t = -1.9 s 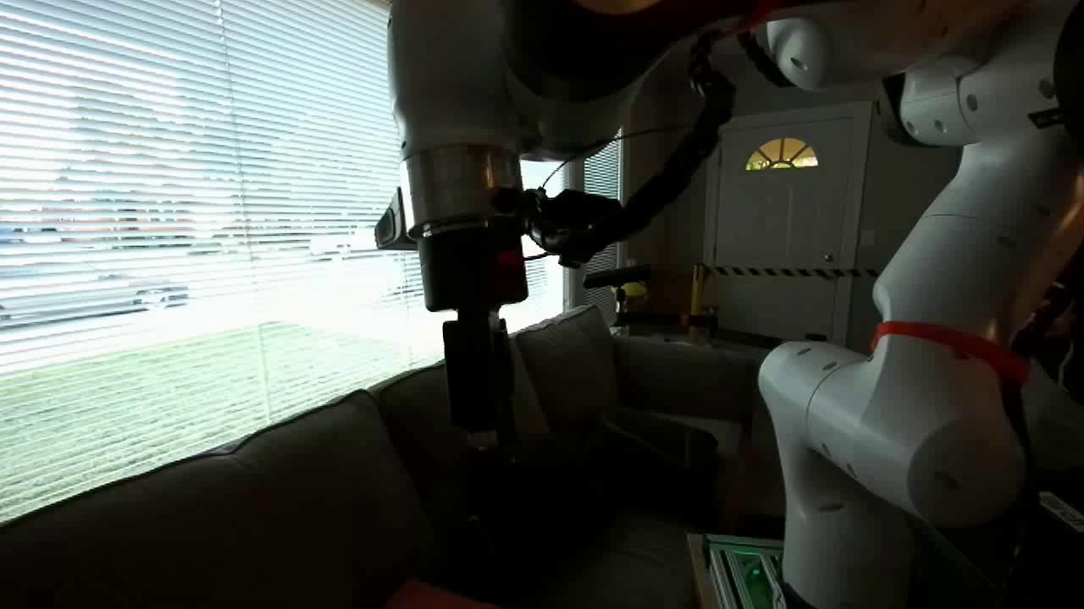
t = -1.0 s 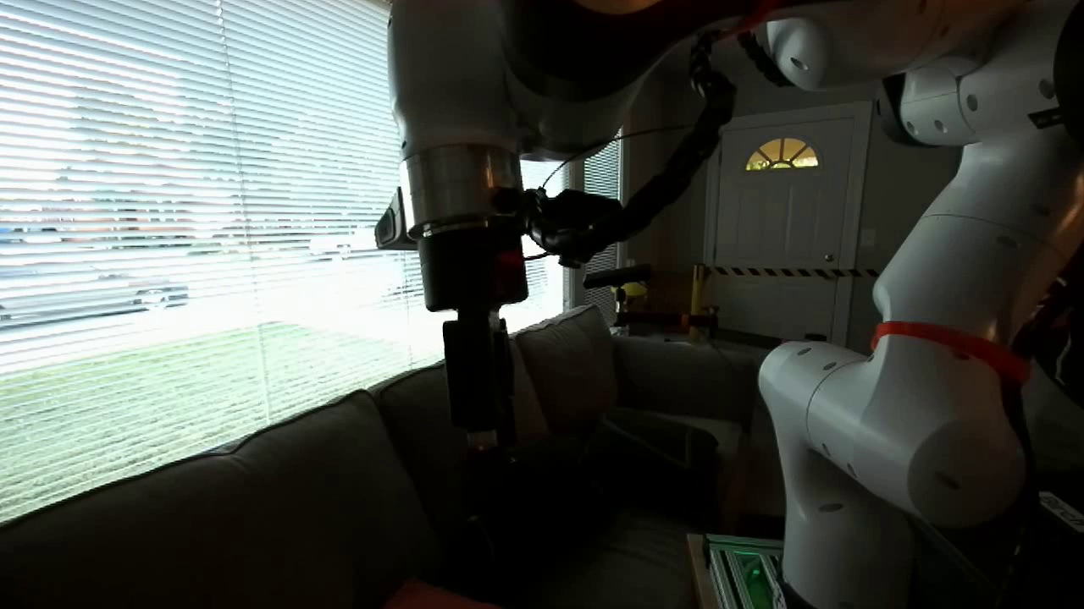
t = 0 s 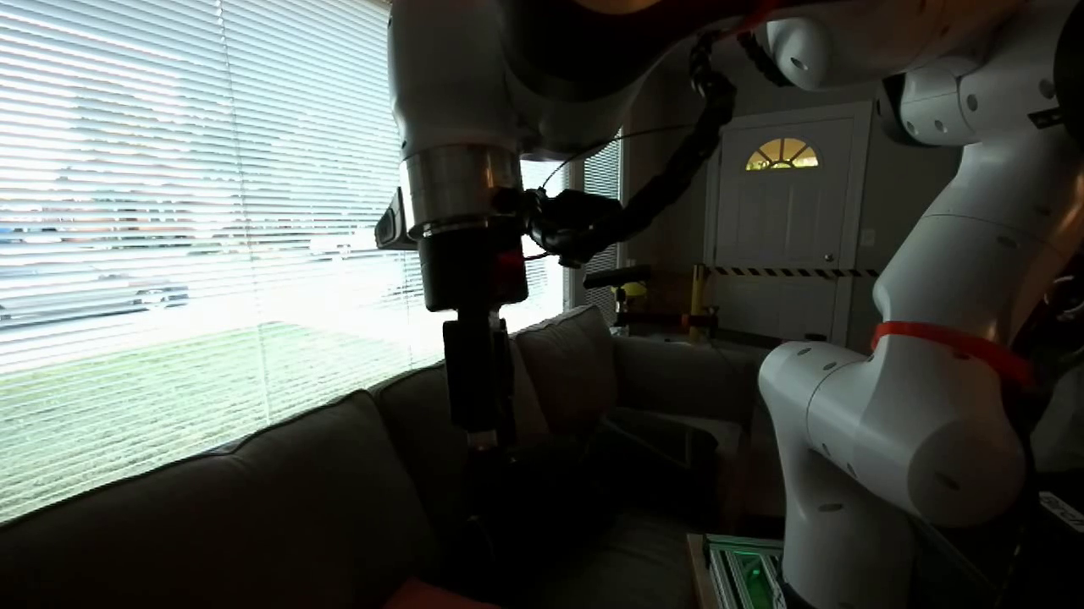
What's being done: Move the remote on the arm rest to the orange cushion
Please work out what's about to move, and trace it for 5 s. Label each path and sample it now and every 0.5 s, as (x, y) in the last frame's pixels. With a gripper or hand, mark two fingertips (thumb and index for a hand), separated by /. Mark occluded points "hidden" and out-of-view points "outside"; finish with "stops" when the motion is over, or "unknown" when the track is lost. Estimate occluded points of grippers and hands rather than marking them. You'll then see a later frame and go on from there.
operator's hand: outside outside outside outside outside (975, 296)/(964, 310) (969, 323)/(959, 336) (975, 345)/(960, 358) (987, 356)/(968, 367) (998, 365)/(978, 375) (994, 371)/(975, 381)
gripper: (503, 444)/(493, 482) (446, 435)/(430, 467) (373, 428)/(371, 447) (232, 446)/(239, 464) (123, 525)/(138, 549) (115, 497)/(130, 520) (94, 606)/outside outside outside outside outside

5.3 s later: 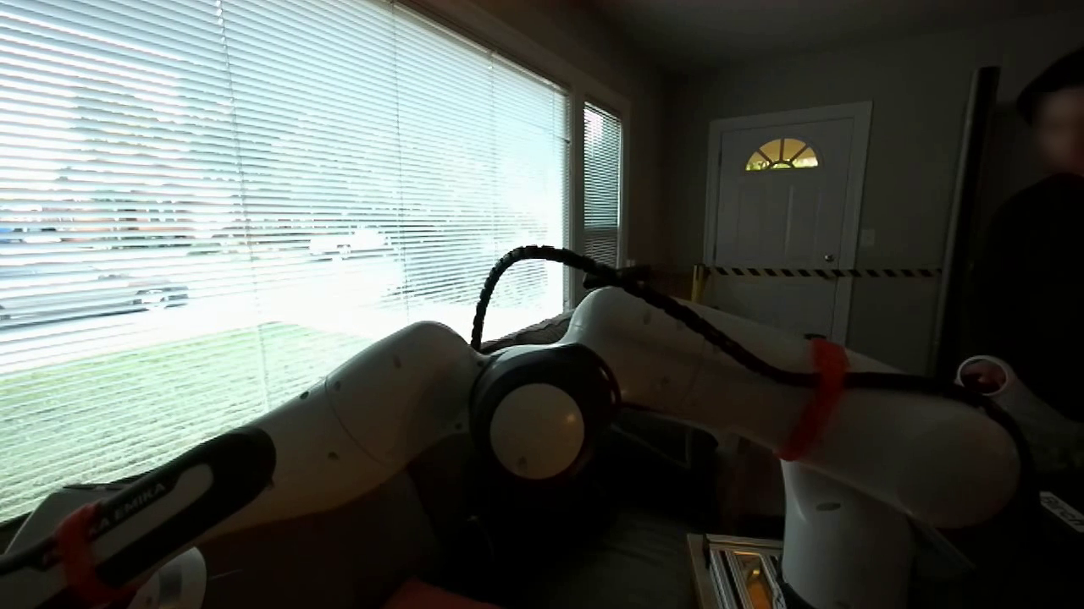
long dark remote control: hidden hidden hidden hidden hidden hidden (80, 565) (177, 523) (261, 489) (288, 487) (326, 483)
operator's hand: (986, 372)/(967, 382) (985, 374)/(966, 384) (983, 376)/(965, 386) (983, 377)/(964, 387) (974, 352)/(957, 363) (939, 279)/(930, 292) (929, 279)/(918, 291) (919, 275)/(908, 288) (956, 246)/(928, 262) (946, 268)/(926, 284) (948, 283)/(935, 298)
gripper: outside outside outside outside outside outside (78, 551)/(83, 575) (263, 466)/(268, 475) (332, 427)/(338, 430) (332, 429)/(337, 437) (421, 445)/(423, 448)

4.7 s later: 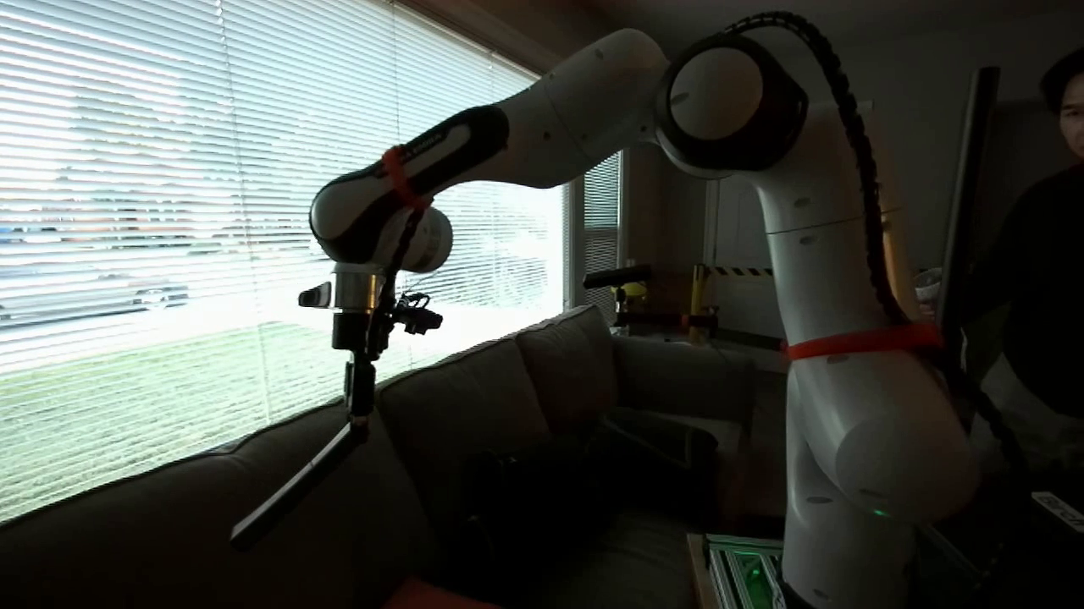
long dark remote control: (298, 485) (340, 482) (382, 478) (382, 496) (327, 559) (317, 583) hidden hidden (352, 606) hidden hidden
operator's hand: (932, 284)/(920, 299) (956, 283)/(943, 298) (981, 281)/(966, 296) (979, 311)/(963, 326) (978, 317)/(961, 333) (1007, 245)/(984, 267) (998, 266)/(974, 287) (986, 269)/(954, 289) (977, 262)/(935, 279) (965, 285)/(925, 304) (962, 272)/(921, 293)
gripper: (357, 434)/(361, 442) (441, 447)/(443, 449) (445, 446)/(448, 447) (435, 462)/(441, 471) (374, 523)/(388, 538) (372, 555)/(387, 570) (406, 591)/(422, 606) outside (373, 594)/outside outside outside

